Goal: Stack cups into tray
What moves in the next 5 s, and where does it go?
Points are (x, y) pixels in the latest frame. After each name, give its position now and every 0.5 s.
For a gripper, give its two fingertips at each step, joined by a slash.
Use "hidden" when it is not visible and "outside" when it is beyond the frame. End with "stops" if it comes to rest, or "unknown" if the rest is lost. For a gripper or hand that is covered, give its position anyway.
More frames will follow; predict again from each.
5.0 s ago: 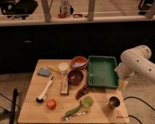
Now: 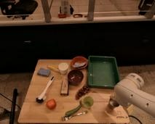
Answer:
dark metal cup: (114, 103) (114, 103) (114, 103) (114, 103) (114, 103) (113, 102) (111, 101) (110, 101) (108, 100) (106, 99) (105, 98)
robot's right gripper: (130, 115)/(112, 99) (130, 116)/(111, 100) (128, 113)/(110, 97) (126, 113)/(109, 98) (126, 112)/(109, 98) (123, 109)/(113, 100) (118, 105)/(117, 104) (115, 103)/(114, 102) (112, 100)/(111, 99) (111, 101)/(105, 97) (106, 98)/(105, 97)

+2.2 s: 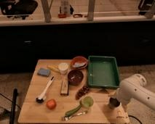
dark metal cup: (114, 103) (112, 102) (111, 101) (109, 100) (107, 99) (106, 98) (104, 97) (101, 94) (98, 91) (96, 88) (94, 86)
robot's right gripper: (126, 112)/(110, 98) (121, 107)/(115, 102) (117, 104)/(116, 103) (114, 102)/(113, 101) (112, 100)/(109, 98) (109, 100)/(105, 97) (105, 96)/(103, 95) (102, 95)/(100, 94) (99, 91)/(97, 90) (97, 88)/(95, 87) (93, 83)/(92, 82)

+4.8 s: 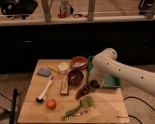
dark metal cup: (94, 86) (93, 86) (91, 91) (90, 94) (90, 97) (90, 98) (89, 97) (89, 98) (88, 100) (87, 101) (87, 101)
robot's right gripper: (94, 84)/(93, 84) (93, 85)/(92, 84) (92, 89)/(90, 89) (90, 93)/(88, 93) (90, 96)/(88, 95) (93, 98)/(87, 95) (98, 100)/(82, 92) (99, 100)/(81, 92) (99, 102)/(81, 93) (99, 104)/(81, 94) (98, 106)/(81, 96)

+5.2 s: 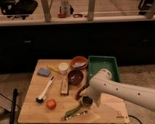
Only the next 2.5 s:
dark metal cup: (87, 101) (87, 101) (88, 102) (89, 102) (89, 101) (92, 99)
green translucent cup: (87, 102) (87, 102) (88, 102) (88, 103) (89, 102) (92, 100)
robot's right gripper: (97, 107)/(81, 97) (97, 108)/(81, 98) (93, 106)/(85, 100) (90, 102)/(89, 102) (90, 101)/(89, 100) (92, 98)/(91, 98)

